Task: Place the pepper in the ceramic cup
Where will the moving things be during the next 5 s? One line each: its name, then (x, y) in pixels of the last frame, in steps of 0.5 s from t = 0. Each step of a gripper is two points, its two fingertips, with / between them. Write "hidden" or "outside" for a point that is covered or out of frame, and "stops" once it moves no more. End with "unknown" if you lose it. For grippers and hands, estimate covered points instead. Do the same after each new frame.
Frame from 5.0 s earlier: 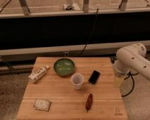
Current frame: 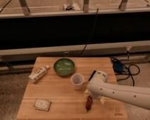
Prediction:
robot's right gripper: (101, 104)/(86, 94) (100, 104)/(84, 95) (100, 105)/(84, 97) (100, 105)/(84, 98) (100, 106)/(84, 99) (100, 106)/(84, 100) (100, 107)/(84, 100) (100, 107)/(85, 101) (96, 106)/(88, 103) (98, 107)/(87, 102) (95, 102)/(90, 100)

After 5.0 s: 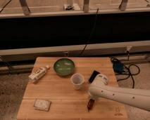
dark red pepper: (91, 102) (91, 100) (90, 98) (89, 95) (88, 93) (87, 91) (86, 89) (85, 86) (84, 84) (84, 82) (83, 80)
translucent plastic cup: (78, 81) (77, 81) (77, 81) (77, 81) (76, 81) (76, 81) (76, 81) (75, 81) stops
robot's right gripper: (95, 102)/(90, 100) (93, 99)/(92, 99) (93, 95)/(92, 95) (94, 91)/(93, 90) (92, 85)/(91, 85) (88, 81)/(87, 81) (87, 80)/(86, 80) (85, 80)/(84, 79) (84, 79)/(83, 79) (84, 79)/(83, 79) (83, 78)/(82, 78)

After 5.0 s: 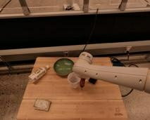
dark red pepper: (83, 80) (81, 80) (79, 80) (77, 80) (75, 80) (73, 80) (71, 80) (69, 80) (67, 80) (65, 80) (63, 81)
translucent plastic cup: (74, 80) (72, 81) (70, 81) (67, 81) (65, 81) (63, 82) (60, 82) (58, 82) (56, 83) (53, 83) (52, 83)
robot's right gripper: (83, 78)/(82, 78) (82, 78)/(81, 78) (81, 78)/(80, 78) (79, 78)/(78, 78) (77, 78)/(76, 78) (74, 78)/(73, 79) (71, 79)/(70, 79) (69, 79)/(67, 80) (66, 80)/(65, 80) (65, 79)/(64, 80) (62, 78)/(61, 79)

